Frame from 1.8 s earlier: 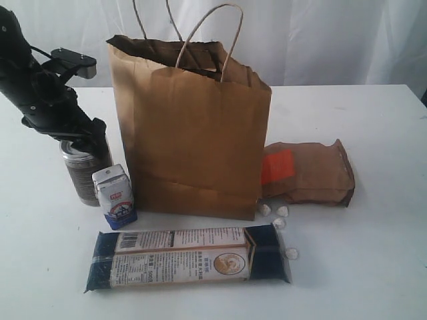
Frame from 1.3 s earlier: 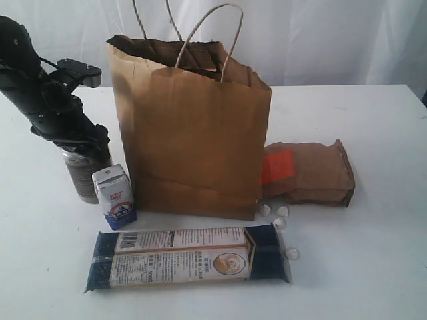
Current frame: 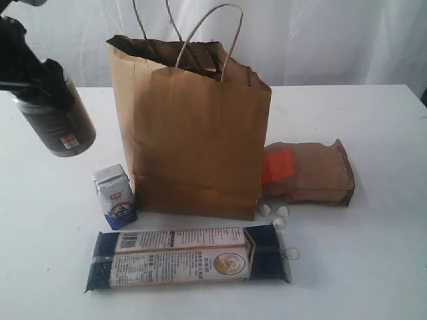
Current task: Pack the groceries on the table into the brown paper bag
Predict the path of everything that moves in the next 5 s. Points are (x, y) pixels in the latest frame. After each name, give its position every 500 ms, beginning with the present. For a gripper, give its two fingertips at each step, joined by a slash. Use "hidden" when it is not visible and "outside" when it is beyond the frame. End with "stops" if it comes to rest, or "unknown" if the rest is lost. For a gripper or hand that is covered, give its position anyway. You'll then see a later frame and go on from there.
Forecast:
dark cylindrical jar: (56, 116) (68, 60) (108, 2) (135, 18) (142, 49) (150, 60) (158, 72) (168, 81) (179, 87) hidden hidden
robot's left gripper: (26, 82)/(74, 97) (25, 35)/(74, 43) outside outside (110, 37)/(151, 43) (111, 58)/(150, 64) (134, 84)/(169, 90) (150, 85)/(181, 95) (157, 77)/(187, 98) (152, 90)/(187, 104) (144, 74)/(182, 89)

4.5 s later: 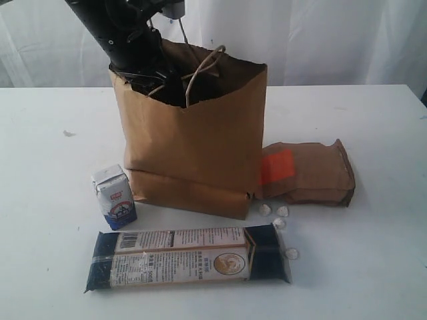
robot's left gripper: (152, 90)/(187, 104) (144, 74)/(182, 89) (138, 70)/(187, 85) (127, 39)/(180, 54) (145, 43)/(147, 43) (105, 22)/(108, 23) outside/(3, 46) (12, 192)/(15, 194) (37, 188)/(73, 205) (41, 169)/(92, 194) (62, 170)/(112, 197)

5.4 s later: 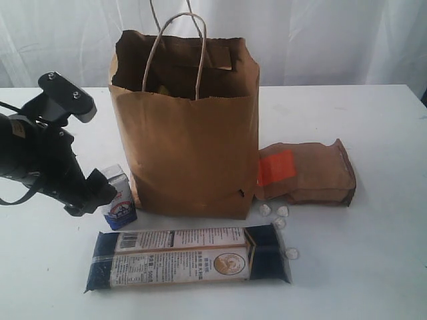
white and blue milk carton: (115, 197) (115, 197) (115, 197) (115, 197) (115, 197) (117, 197) (107, 186) (83, 181) (63, 139) (60, 32) (99, 36)
robot's left gripper: (71, 162)/(119, 190) (71, 158)/(121, 187) (72, 154)/(125, 182) (82, 166)/(132, 193) (85, 177)/(134, 205) (95, 187)/(122, 200) (88, 173)/(115, 186) (59, 165)/(89, 179) (31, 120)/(65, 133) outside outside

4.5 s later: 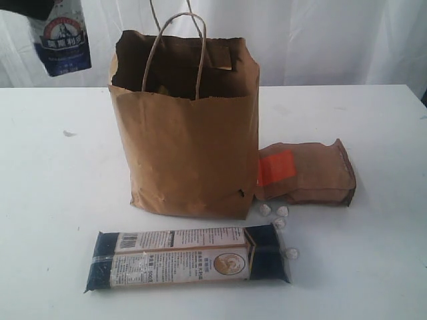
white and blue milk carton: (60, 32) (99, 36) (138, 40) (166, 69) (180, 101) hidden hidden hidden hidden hidden hidden
robot's left gripper: outside outside (121, 7)/(152, 11) (152, 51)/(179, 53) (147, 84)/(188, 92) (136, 55)/(187, 62) (83, 36)/(85, 37) (2, 25)/(5, 26) outside outside outside

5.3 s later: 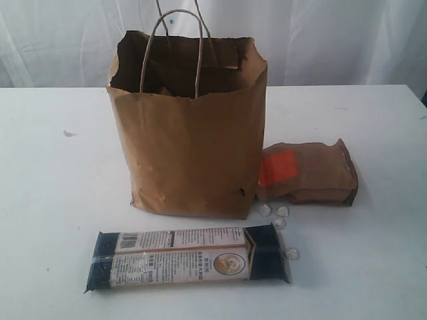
robot's right gripper: outside outside outside outside outside outside (375, 238)/(381, 233) (297, 249)/(315, 233) (284, 260)/(300, 242) (288, 252)/(303, 233) (288, 255)/(304, 236)

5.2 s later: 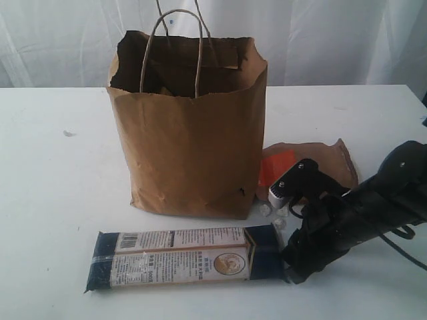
small white wrapped candy: hidden hidden hidden (289, 197) (278, 90) (245, 21) hidden hidden (177, 64) hidden hidden
robot's right gripper: (284, 261)/(299, 242) (286, 264)/(299, 243) (291, 259)/(297, 249) (291, 218)/(293, 215) (284, 75)/(287, 73) (247, 8)/(250, 6) (216, 7)/(218, 6) (183, 41)/(185, 40) (172, 48)/(183, 43) (200, 29)/(228, 11) (224, 14)/outside

